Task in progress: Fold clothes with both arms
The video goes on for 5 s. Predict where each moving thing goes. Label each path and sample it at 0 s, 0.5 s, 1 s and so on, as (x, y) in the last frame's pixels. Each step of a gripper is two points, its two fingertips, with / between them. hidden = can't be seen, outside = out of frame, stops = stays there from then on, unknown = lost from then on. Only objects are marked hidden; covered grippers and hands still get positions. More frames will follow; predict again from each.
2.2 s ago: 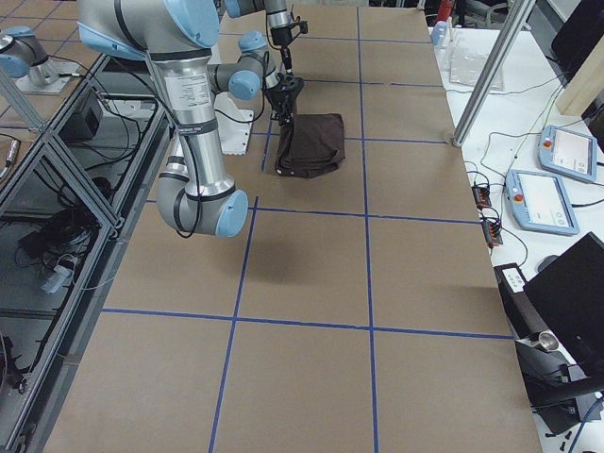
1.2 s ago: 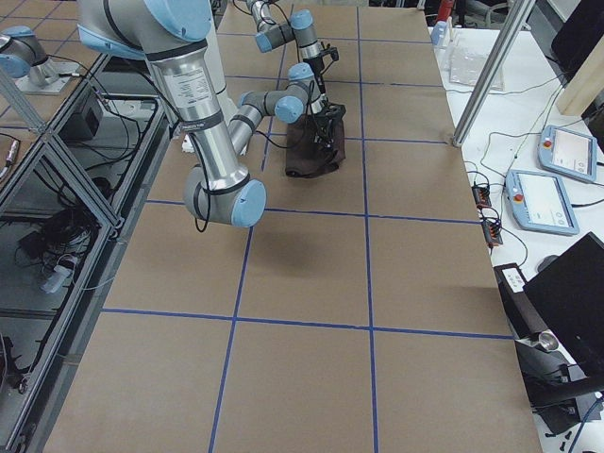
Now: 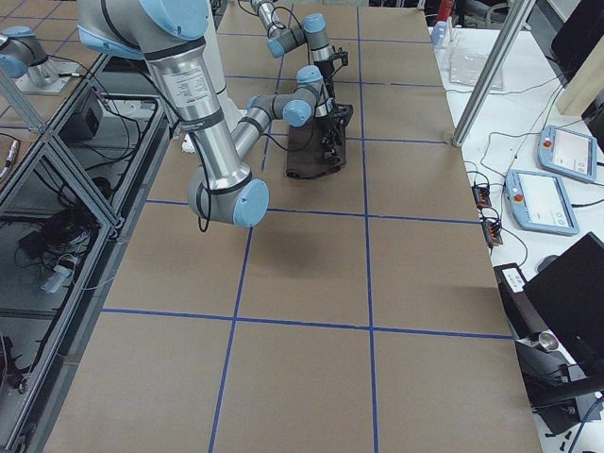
robot's left gripper: (332, 102)/(332, 107) (334, 95)/(332, 103) (337, 91)/(335, 99) (338, 90)/(335, 98) (337, 90)/(335, 98) (336, 90)/(334, 98) (325, 100)/(323, 108) (313, 113)/(310, 123) (314, 116)/(312, 127) (327, 117)/(326, 128) (355, 110)/(358, 122)
robot's right gripper: (339, 146)/(335, 155) (329, 127)/(325, 143) (323, 131)/(322, 145) (323, 139)/(324, 151) (337, 146)/(340, 157) (375, 155)/(376, 166) (388, 148)/(390, 163) stops

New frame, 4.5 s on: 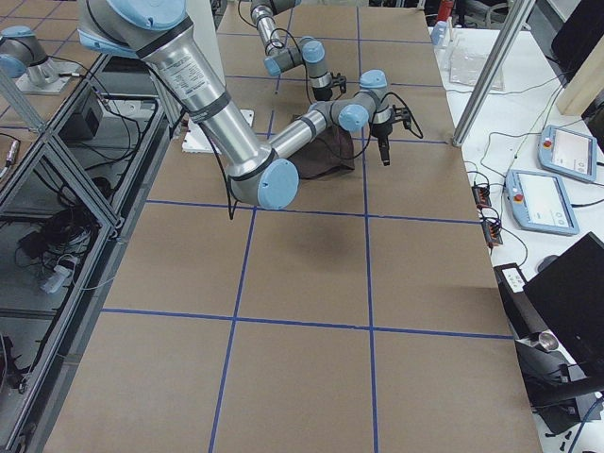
robot's left gripper: (328, 116)/(328, 128) (357, 109)/(360, 121) (367, 100)/(368, 112) (341, 103)/(340, 112) (335, 111)/(335, 117) (341, 110)/(341, 116) (341, 114)/(341, 118) (342, 115)/(342, 117) (341, 116)/(341, 116) (349, 112)/(349, 112) (347, 110)/(347, 114)

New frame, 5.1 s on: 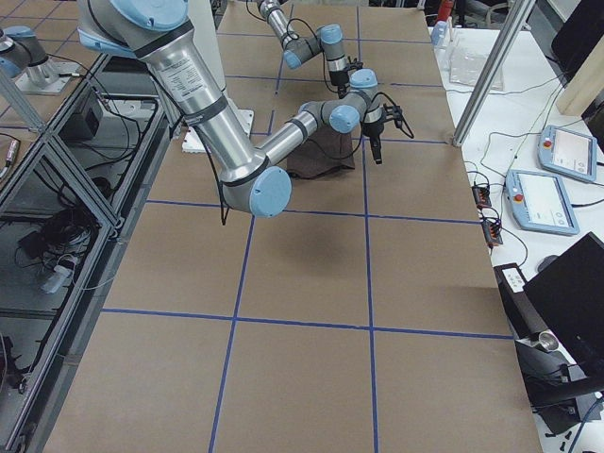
dark brown garment: (321, 144) (324, 141) (327, 137) (330, 134) stops
robot's left gripper: (345, 110)/(345, 115) (335, 117)/(335, 121) (339, 116)/(339, 116) (352, 108)/(352, 108) (357, 97)/(357, 102) (356, 62)/(351, 72) (354, 18)/(346, 28) outside/(334, 4) outside outside outside
robot's right gripper: (377, 147)/(379, 164) (377, 148)/(379, 164) (377, 148)/(379, 164) (377, 148)/(379, 164) (374, 146)/(376, 162) (379, 160)/(384, 178) (383, 207)/(394, 230) (354, 270)/(366, 300) (310, 316)/(314, 351) (303, 317)/(307, 353) (310, 305)/(313, 340)

